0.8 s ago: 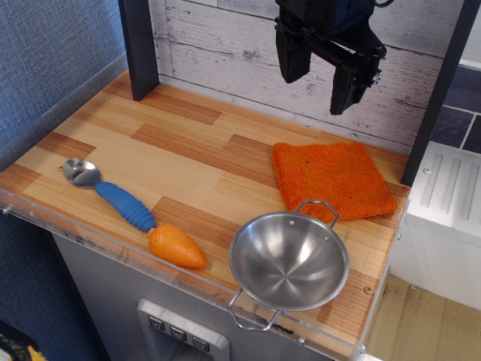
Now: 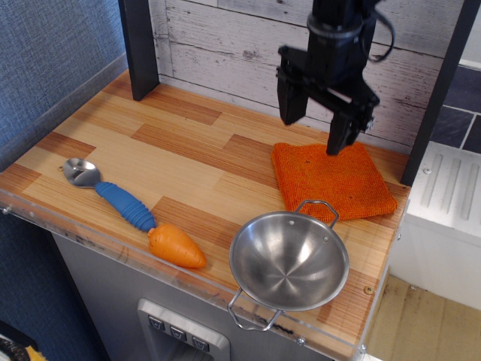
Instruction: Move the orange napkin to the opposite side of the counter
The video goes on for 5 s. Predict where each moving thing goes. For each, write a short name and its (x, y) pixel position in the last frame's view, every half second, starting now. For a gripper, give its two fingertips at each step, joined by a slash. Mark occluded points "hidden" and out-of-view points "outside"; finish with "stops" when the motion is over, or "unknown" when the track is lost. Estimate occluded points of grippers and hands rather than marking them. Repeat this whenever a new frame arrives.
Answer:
orange napkin: (331, 180) (333, 181) (334, 181) (314, 177) (266, 150) (194, 129) (165, 127) (154, 127) stops
black robot gripper: (292, 123)/(334, 153) (298, 149)/(339, 178) (304, 174)/(343, 202) (285, 173)/(323, 199) (238, 147)/(275, 168) (167, 127)/(204, 142) (139, 124)/(177, 138) (125, 118)/(166, 131) (104, 71)/(152, 83) (98, 51)/(146, 61) (96, 47)/(145, 58)

